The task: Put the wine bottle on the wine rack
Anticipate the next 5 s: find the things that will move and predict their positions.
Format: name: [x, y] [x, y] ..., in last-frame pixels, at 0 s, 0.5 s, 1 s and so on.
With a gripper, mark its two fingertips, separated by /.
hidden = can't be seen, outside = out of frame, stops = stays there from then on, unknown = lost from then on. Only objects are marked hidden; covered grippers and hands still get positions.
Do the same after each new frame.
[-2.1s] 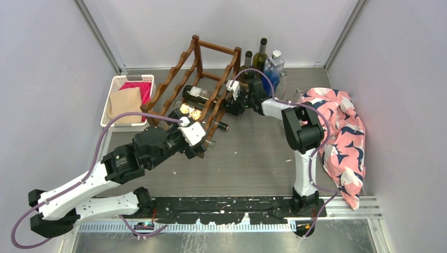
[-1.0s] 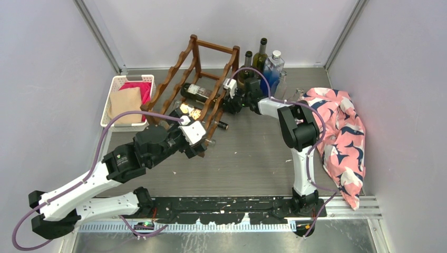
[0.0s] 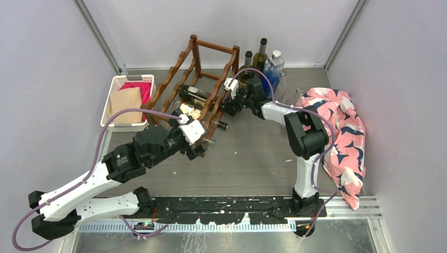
robot's left gripper: [192, 117]/[207, 140] [192, 122]/[209, 142] [191, 123]/[210, 140] [195, 119]/[214, 134] [193, 100]/[215, 114] [188, 102]/[208, 113] [188, 100]/[207, 113] [184, 103]/[203, 118] [178, 102]/[198, 117] stops
robot's right gripper: [222, 110]/[228, 99] [227, 119]/[234, 108] [235, 127]/[245, 118] [239, 133]/[250, 126] [241, 134]/[253, 127] [244, 136]/[256, 129] [244, 95]/[261, 86] [241, 79]/[260, 73] [243, 61]/[257, 59] [241, 57]/[251, 55] [243, 58]/[249, 57]

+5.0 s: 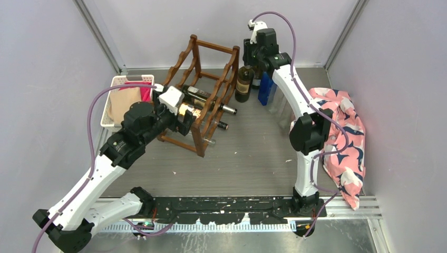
wine bottle with tan label: [244, 80] [247, 95] [261, 107] [270, 115] [276, 118] [281, 120] stops
robot's left gripper: [176, 102]/[195, 115] [176, 101]/[195, 115] [178, 102]/[197, 116] [179, 102]/[198, 117] [180, 102]/[198, 117] [181, 103]/[199, 118] [188, 102]/[205, 116] [199, 81]/[218, 91] [206, 84]/[223, 91] [214, 90]/[218, 93] [216, 91]/[219, 93]
robot's right gripper: [243, 59]/[250, 57] [246, 73]/[252, 71] [260, 85]/[267, 84] [274, 95]/[282, 93] [279, 98]/[287, 97] [278, 95]/[296, 94] [272, 95]/[292, 90] [248, 126]/[262, 116] [253, 128]/[268, 118] stops

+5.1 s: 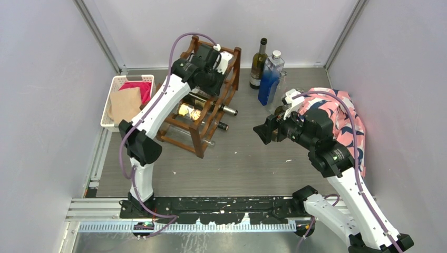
wine bottle with tan label: [281, 120] [281, 120] [281, 120] [281, 120] [281, 120] [281, 120] [279, 120] [271, 128] [262, 141] [253, 155] [248, 160]
wooden wine rack: [196, 96] [193, 106] [190, 109] stops
dark bottle with white label: [204, 99] [204, 110] [202, 114] stops
black-capped bottle with gold label: [195, 115] [189, 124] [186, 126] stops
clear glass bottle: [186, 133] [177, 139] [172, 142] stops
robot's left gripper: [216, 93]/[219, 94] [208, 108]/[211, 110] [199, 107]/[208, 116] [185, 110]/[201, 122] [184, 126]/[197, 138] [188, 129]/[199, 142] [191, 130]/[200, 144] [200, 137]/[205, 152] [229, 160]/[232, 181] [236, 163]/[242, 185] [232, 157]/[244, 177]
robot's right gripper: [255, 128]/[271, 118] [255, 127]/[271, 118] [255, 128]/[272, 118] [264, 105]/[287, 101] [280, 96]/[302, 96] [277, 99]/[295, 99] [282, 100]/[289, 100] [279, 107]/[287, 107] [269, 118]/[276, 117] [265, 133]/[270, 132] [261, 138]/[266, 137]

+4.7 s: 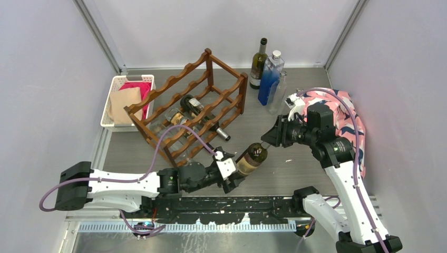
wine bottle with tan label: [249, 160] [247, 159] [245, 160] [242, 161] [238, 170] [233, 177] [229, 180] [226, 179] [228, 180] [231, 174] [237, 159]
robot's left gripper: [235, 156]/[245, 177] [231, 156]/[243, 175] [237, 159]/[247, 176] [232, 162]/[240, 178] [217, 168]/[222, 186] [209, 171]/[207, 189] [208, 170]/[207, 189] [207, 168]/[206, 187] [206, 169]/[205, 188] [212, 163]/[211, 186] [206, 147]/[210, 174]
robot's right gripper: [262, 137]/[267, 136] [260, 137]/[265, 135] [259, 137]/[264, 135] [256, 138]/[266, 136] [254, 140]/[265, 135] [247, 171]/[254, 157] [244, 183]/[249, 169] [243, 188]/[247, 174] [244, 187]/[246, 180] [251, 187]/[253, 179] [260, 176]/[265, 169]

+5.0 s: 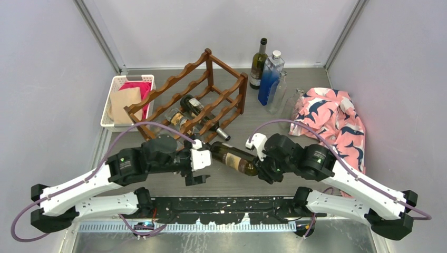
wine bottle with tan label: [237, 160] [244, 148] [250, 137] [248, 130] [246, 128] [245, 126] [238, 121] [228, 111] [219, 103] [216, 101] [215, 99]
robot's left gripper: [207, 148]/[210, 175] [201, 117]/[213, 144] [189, 99]/[207, 118] [182, 101]/[201, 119] stops
robot's right gripper: [259, 176]/[264, 170] [270, 159]/[277, 154] [263, 153]/[269, 150] [259, 148]/[265, 145] [256, 145]/[262, 143] [253, 142]/[259, 140] [246, 138]/[251, 135] [238, 128]/[243, 125] [231, 122]/[236, 118] [228, 121]/[232, 117] [228, 119]/[233, 115]

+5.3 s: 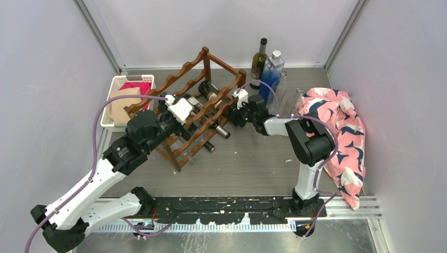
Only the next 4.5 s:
robot's left gripper: [180, 101]/[199, 119] [181, 101]/[199, 119] [181, 101]/[200, 119] [181, 101]/[199, 119] [181, 101]/[199, 119] [181, 101]/[200, 119] [181, 101]/[200, 120] [182, 101]/[200, 120] [185, 103]/[203, 122] [186, 117]/[201, 133]
robot's right gripper: [228, 118]/[233, 115] [228, 118]/[233, 114] [228, 117]/[233, 113] [227, 117]/[232, 112] [227, 117]/[231, 112] [225, 116]/[232, 109] [226, 116]/[235, 108] [227, 112]/[237, 103] [239, 128]/[251, 118] [244, 135]/[259, 125]

